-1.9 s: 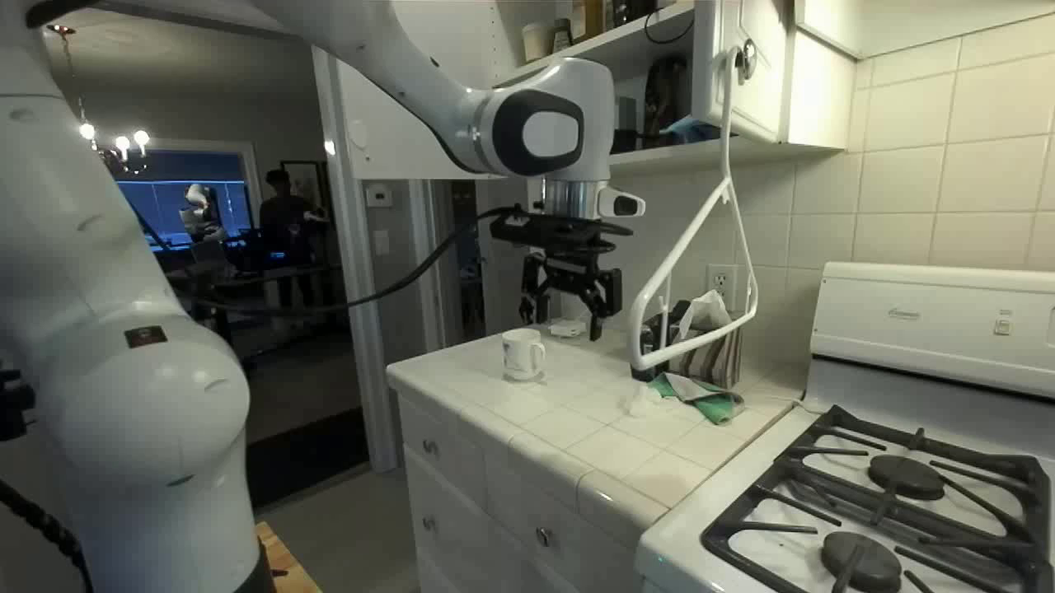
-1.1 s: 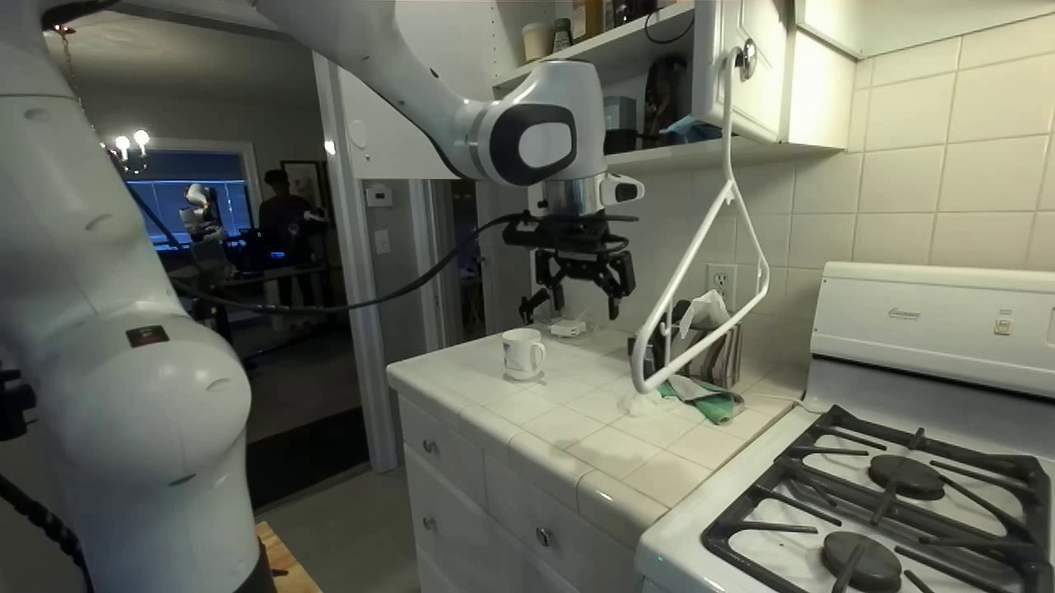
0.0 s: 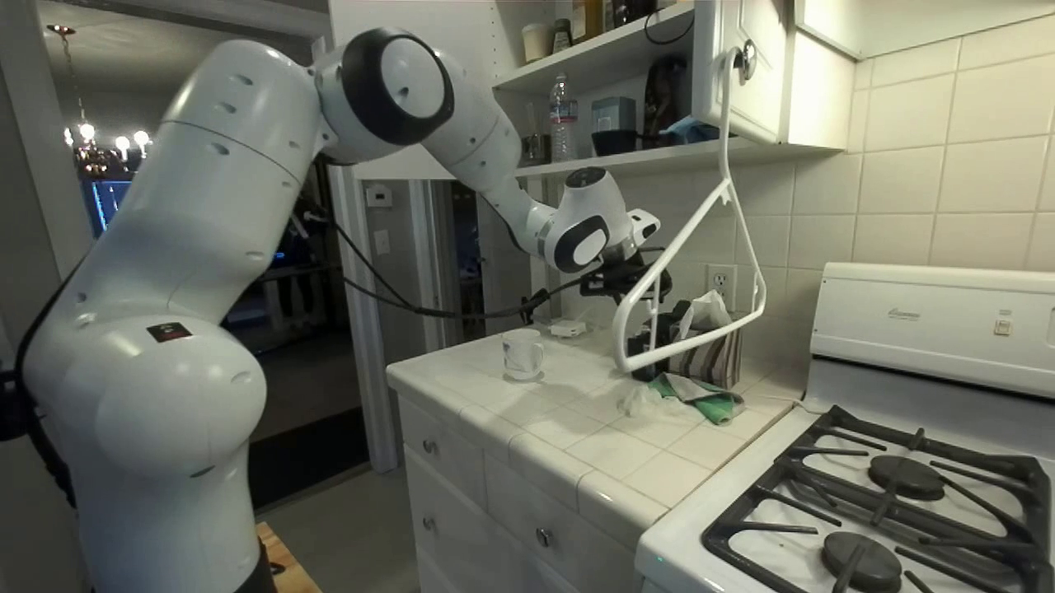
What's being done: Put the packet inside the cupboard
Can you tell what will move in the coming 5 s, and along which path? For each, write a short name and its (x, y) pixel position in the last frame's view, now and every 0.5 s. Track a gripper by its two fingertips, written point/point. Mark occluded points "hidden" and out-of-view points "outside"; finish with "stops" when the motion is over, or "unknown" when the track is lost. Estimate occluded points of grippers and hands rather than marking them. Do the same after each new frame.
black packet: (653, 348) (653, 348) (653, 346) (654, 341) (640, 317) (611, 311) (601, 311) (600, 330) (622, 320) (609, 230) (576, 116)
white plastic hanger: (701, 267) (714, 277) (719, 280) (717, 279) (698, 267) (711, 276) (695, 265) (713, 276) (687, 262) (714, 276) (705, 271)
gripper: (659, 299)/(620, 302) (671, 326)/(637, 324) (665, 336)/(648, 334) (660, 327)/(659, 327) (647, 307)/(647, 307) (614, 292)/(614, 292) (604, 289)/(604, 289) (601, 298)/(600, 298) (613, 263)/(613, 263) (601, 190)/(601, 190) (560, 69)/(559, 69)

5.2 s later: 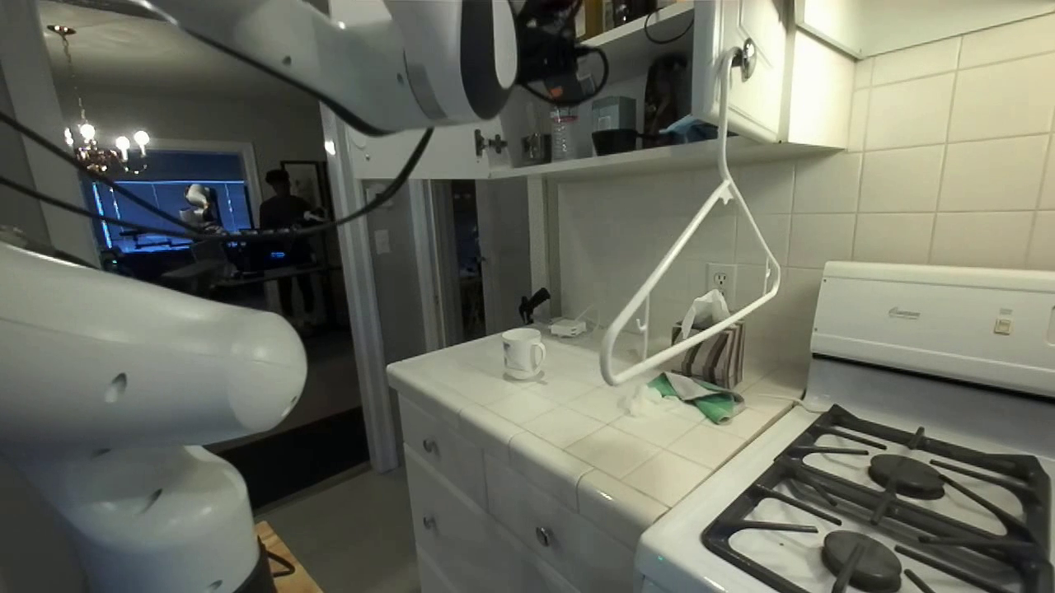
black packet: (562, 69) (583, 50) (590, 83) (602, 103) (616, 108) (629, 104) (642, 101) (651, 103) (652, 109) stops
gripper: (555, 10)/(555, 10) (588, 4)/(588, 4) (591, 42)/(591, 42) (605, 63)/(605, 63) (605, 61)/(605, 61) (626, 61)/(625, 61) (640, 66)/(640, 66) (647, 74)/(647, 75) (661, 84)/(660, 84) (659, 88)/(659, 88) (656, 92)/(656, 92)

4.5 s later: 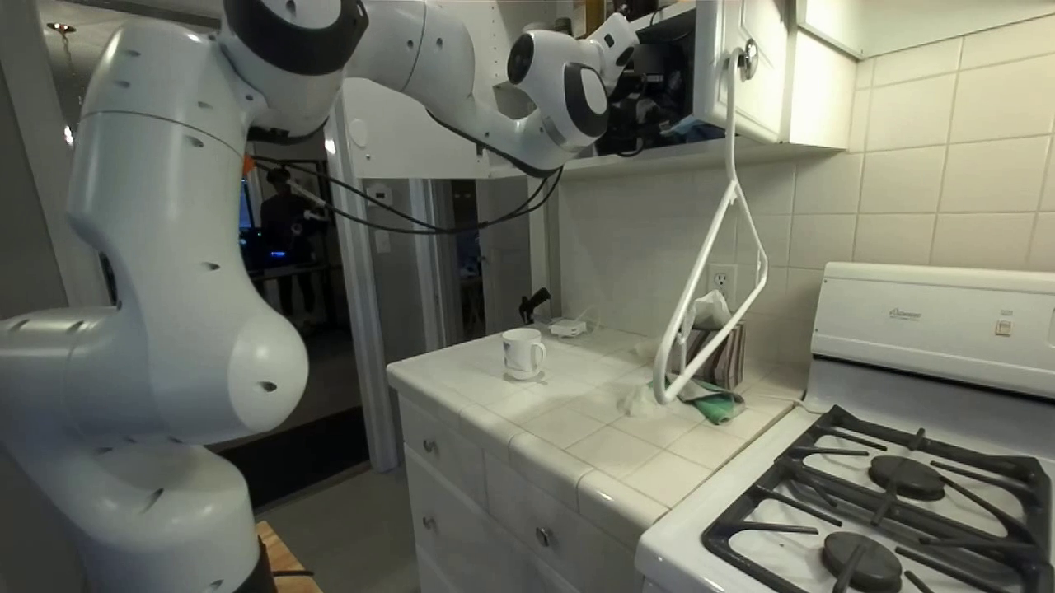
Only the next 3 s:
gripper: (660, 88)/(660, 88) (656, 92)/(655, 92) (662, 97)/(657, 98) (672, 100)/(649, 102) (681, 89)/(644, 93) (668, 100)/(627, 107) (658, 165)/(615, 168)

